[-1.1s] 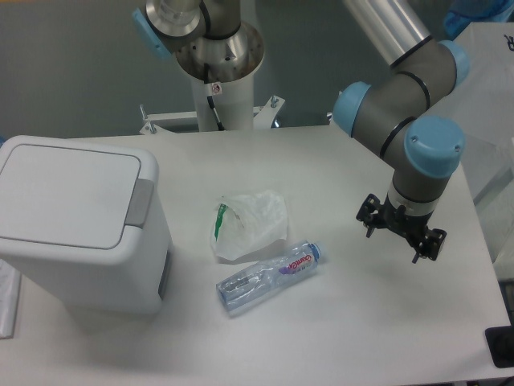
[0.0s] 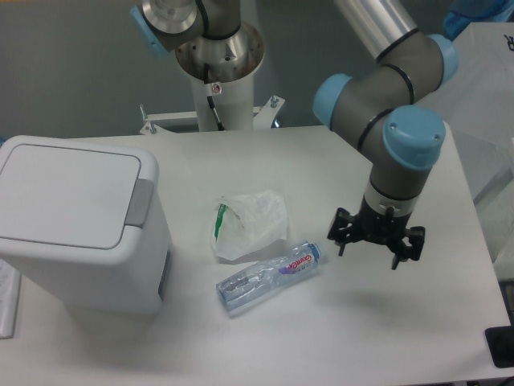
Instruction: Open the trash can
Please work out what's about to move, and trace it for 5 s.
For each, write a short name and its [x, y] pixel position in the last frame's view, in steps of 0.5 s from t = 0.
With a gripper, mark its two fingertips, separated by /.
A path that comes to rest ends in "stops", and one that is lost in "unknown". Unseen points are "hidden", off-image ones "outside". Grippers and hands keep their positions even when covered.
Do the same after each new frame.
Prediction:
white trash can lid: [67, 195] [67, 195] [67, 195] [67, 195] [67, 195] [47, 181] [6, 158] [6, 167] stops
gripper: [386, 279]/[337, 268] [346, 281]/[293, 271] [280, 281]/[221, 269] [226, 266]/[163, 253] [205, 240]/[145, 226] [198, 245]/[140, 231] [199, 244]/[140, 230] [247, 245]/[188, 235] [337, 248]/[283, 241] [387, 254]/[337, 243] [411, 244]/[366, 225]

